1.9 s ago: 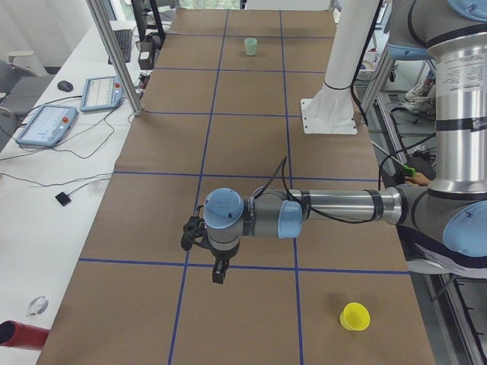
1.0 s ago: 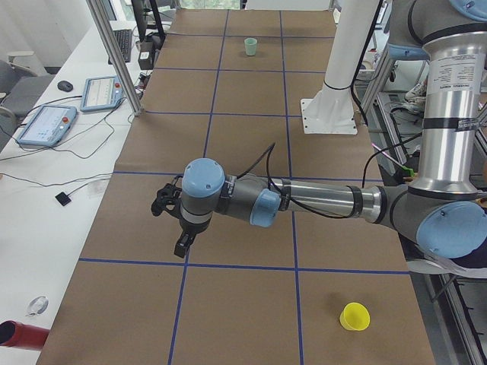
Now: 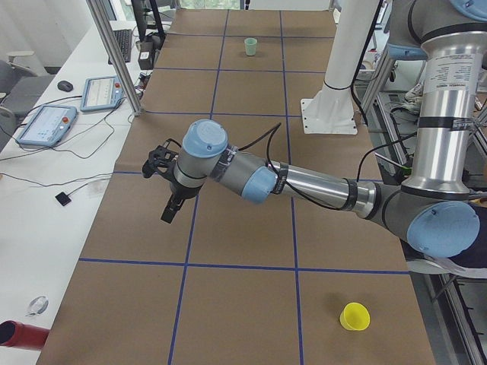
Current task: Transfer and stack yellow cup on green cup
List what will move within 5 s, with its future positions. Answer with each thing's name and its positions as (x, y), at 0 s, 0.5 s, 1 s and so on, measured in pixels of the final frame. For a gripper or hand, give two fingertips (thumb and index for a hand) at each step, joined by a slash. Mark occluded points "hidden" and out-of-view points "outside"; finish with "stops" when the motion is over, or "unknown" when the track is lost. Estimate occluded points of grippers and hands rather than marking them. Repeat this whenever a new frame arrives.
robot's left gripper: (168, 218)/(183, 194) (167, 205)/(172, 179) (162, 210)/(155, 185) (175, 224)/(156, 207) (214, 243)/(185, 237) (281, 288)/(249, 297) (322, 289)/(296, 309) (332, 291)/(312, 313) (336, 296)/(319, 319) (340, 289)/(326, 312) (345, 288)/(333, 312)

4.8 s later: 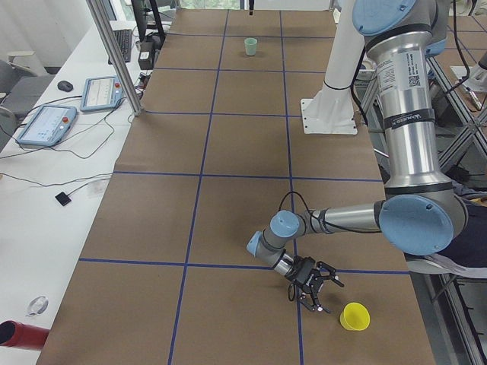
yellow cup: (355, 316) (355, 316) (355, 320) (356, 325) (358, 327) (359, 328) (364, 333) (369, 339) hidden hidden hidden
robot's left gripper: (343, 288)/(331, 312) (348, 293)/(336, 317) (355, 305)/(344, 331) (363, 316)/(354, 344) (365, 316)/(355, 344) (366, 317)/(357, 342) (368, 321)/(360, 341) (385, 335)/(375, 356) (400, 363)/outside outside outside

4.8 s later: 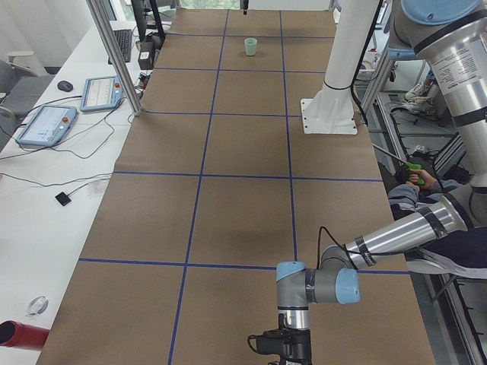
yellow cup: hidden (178, 320) (157, 269) (150, 195) (167, 133) (193, 100) (207, 89) (219, 83) (230, 77) (233, 76) (235, 75)
robot's left gripper: outside outside/(198, 350) (152, 280)/(153, 260) (140, 203)/(150, 187) (163, 134)/(179, 123) (190, 107)/(207, 101) (207, 94)/(223, 90) (218, 90)/(232, 87) (223, 82)/(237, 78) (227, 79)/(241, 75) (229, 78)/(242, 74)
robot's right gripper: (245, 16)/(244, 11) (242, 15)/(240, 9) (239, 14)/(237, 8) (238, 13)/(235, 7) (230, 11)/(226, 5) (220, 11)/(216, 8) (211, 27)/(209, 27) (214, 37)/(214, 38) (222, 51)/(224, 50) (231, 65)/(231, 63) (236, 71)/(236, 68)

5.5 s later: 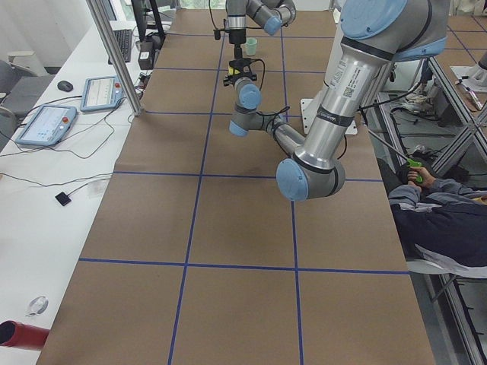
yellow cup: (237, 75) (238, 75) (238, 75) (238, 75) (235, 73) (231, 71) (223, 64) (206, 43) (211, 38) (215, 33) (220, 28)
person's hand: (411, 167)/(408, 173) (418, 166)/(415, 171) (425, 164)/(423, 169) (431, 162)/(430, 167) (430, 161)/(429, 167) stops
robot's left gripper: (230, 75)/(244, 73) (230, 76)/(244, 74) (230, 76)/(244, 74) (230, 77)/(244, 75) (230, 77)/(245, 75) (227, 81)/(246, 78) (227, 83)/(245, 80) (218, 94)/(236, 90) (192, 116)/(209, 111) (167, 151)/(183, 141) (156, 184)/(174, 170)
robot's right gripper: (239, 75)/(238, 71) (240, 76)/(239, 72) (239, 77)/(238, 75) (239, 77)/(238, 75) (237, 77)/(237, 76) (236, 76)/(236, 76) (222, 64)/(222, 64) (205, 41)/(205, 41) (205, 28)/(205, 28) (211, 28)/(211, 28) (221, 28)/(221, 28)

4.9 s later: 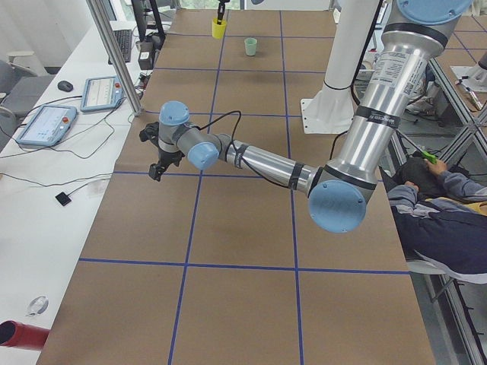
yellow cup: (218, 29) (229, 26) (240, 24) (248, 23) (249, 28) (250, 33) (250, 37) (250, 40) stops
robot's left gripper: (159, 179)/(176, 166) (166, 213)/(184, 195) (205, 261)/(214, 236) (219, 273)/(226, 246) stops
robot's right gripper: (219, 28)/(219, 28) (229, 27)/(229, 27) (239, 20)/(239, 20) (249, 23)/(249, 23) (251, 31)/(251, 31) (251, 34)/(251, 34) (249, 35)/(249, 35) (249, 36)/(249, 35) (249, 37)/(248, 34) (247, 34)/(247, 29) (241, 21)/(240, 15)

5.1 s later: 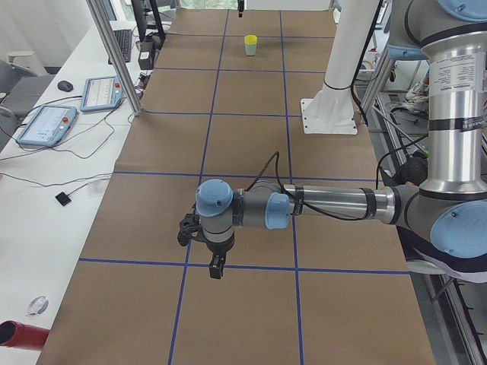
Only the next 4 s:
robot's right gripper: (240, 19)/(239, 13) (238, 8)/(238, 1) (243, 12)/(243, 5) stops

